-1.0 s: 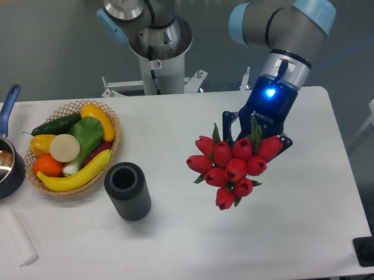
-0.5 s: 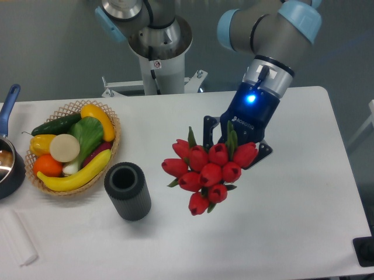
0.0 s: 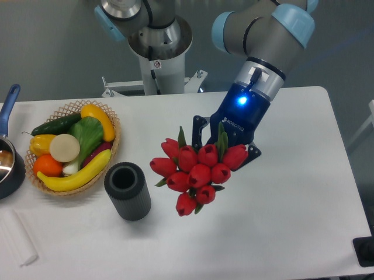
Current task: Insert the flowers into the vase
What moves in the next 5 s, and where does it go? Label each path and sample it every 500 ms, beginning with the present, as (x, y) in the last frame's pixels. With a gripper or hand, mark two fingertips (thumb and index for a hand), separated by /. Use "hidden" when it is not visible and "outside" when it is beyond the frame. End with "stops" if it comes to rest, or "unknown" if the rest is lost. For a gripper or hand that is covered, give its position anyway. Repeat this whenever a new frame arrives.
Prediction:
red tulip bouquet: (196, 172) (174, 155) (140, 141) (105, 127) (85, 123) (85, 129) (89, 137) (97, 147) (106, 157) (114, 162) (120, 166)
human hand: outside outside outside outside outside outside outside (120, 279)/(129, 268) (122, 279)/(130, 267) (123, 279)/(130, 276) (124, 278)/(124, 271)
gripper: (211, 184)/(195, 175) (186, 178)/(171, 166) (137, 158)/(125, 144) (104, 144)/(93, 130) (90, 147)/(81, 133) (92, 153)/(84, 140) (95, 159)/(87, 145) (103, 167)/(95, 154) (111, 175)/(103, 162) (118, 180)/(111, 167) (123, 183)/(115, 170)

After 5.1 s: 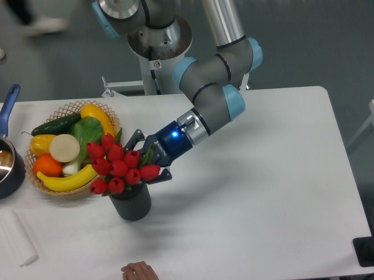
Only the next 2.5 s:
red tulip bouquet: (121, 167) (120, 168) (120, 168) (121, 171) (125, 177) (128, 183)
dark grey ribbed vase: (128, 191) (128, 191) (128, 191) (131, 193) (137, 198) (143, 203)
human hand: (124, 278)/(123, 269) (123, 259)/(137, 243) (123, 241)/(151, 217) (124, 230)/(160, 203) (128, 228)/(164, 203) (131, 227)/(167, 203)
gripper: (124, 184)/(116, 171) (135, 190)/(116, 161) (142, 189)/(122, 160) (176, 172)/(151, 148) (236, 142)/(205, 128) (281, 113)/(248, 103)

